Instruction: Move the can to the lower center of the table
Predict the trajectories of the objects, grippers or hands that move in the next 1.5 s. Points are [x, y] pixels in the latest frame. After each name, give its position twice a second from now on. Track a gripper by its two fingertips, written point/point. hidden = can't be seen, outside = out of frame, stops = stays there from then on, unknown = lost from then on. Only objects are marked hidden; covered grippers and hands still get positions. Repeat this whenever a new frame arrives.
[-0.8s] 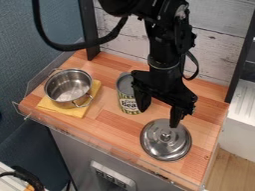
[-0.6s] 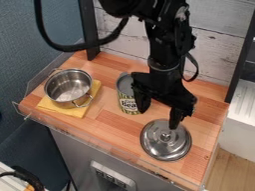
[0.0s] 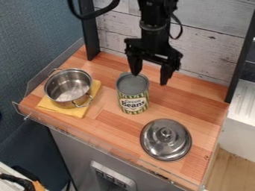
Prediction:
green beans can: [133, 93] [132, 96] [127, 109] [121, 121]
black robot gripper: [135, 76]/[163, 85] [136, 72]/[161, 81] [127, 85]/[152, 95] [118, 98]/[143, 110]

